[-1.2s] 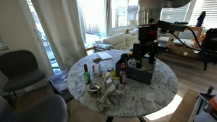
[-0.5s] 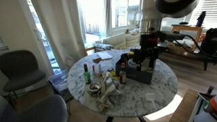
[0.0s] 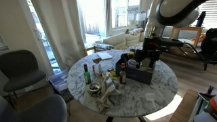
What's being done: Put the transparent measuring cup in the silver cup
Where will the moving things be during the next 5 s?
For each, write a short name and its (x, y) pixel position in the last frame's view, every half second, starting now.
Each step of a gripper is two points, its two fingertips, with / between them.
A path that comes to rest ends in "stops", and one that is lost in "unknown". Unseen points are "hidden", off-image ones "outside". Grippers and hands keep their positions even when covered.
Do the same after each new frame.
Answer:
transparent measuring cup: (151, 99) (151, 99) (151, 99) (151, 99) (151, 99) (150, 98) (148, 97) (147, 95) (145, 76) (147, 49) (148, 35)
gripper: (150, 67)/(138, 68) (157, 71)/(145, 72) (164, 74)/(151, 74) (163, 78)/(150, 79) (158, 90)/(145, 92) (152, 93)/(140, 95) (150, 95)/(143, 97) (147, 93)/(141, 94) (145, 74)/(139, 75) (146, 47)/(140, 47) (154, 28)/(148, 27)

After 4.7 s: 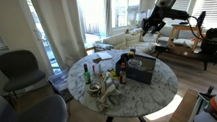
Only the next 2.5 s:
transparent measuring cup: (149, 39) (148, 33) (146, 27) (141, 34) (138, 40) (136, 45)
gripper: (149, 37)/(143, 37) (155, 29)/(148, 28) (149, 23)/(143, 22) (142, 33)/(137, 32) (140, 38)/(135, 37) (138, 44)/(133, 42)

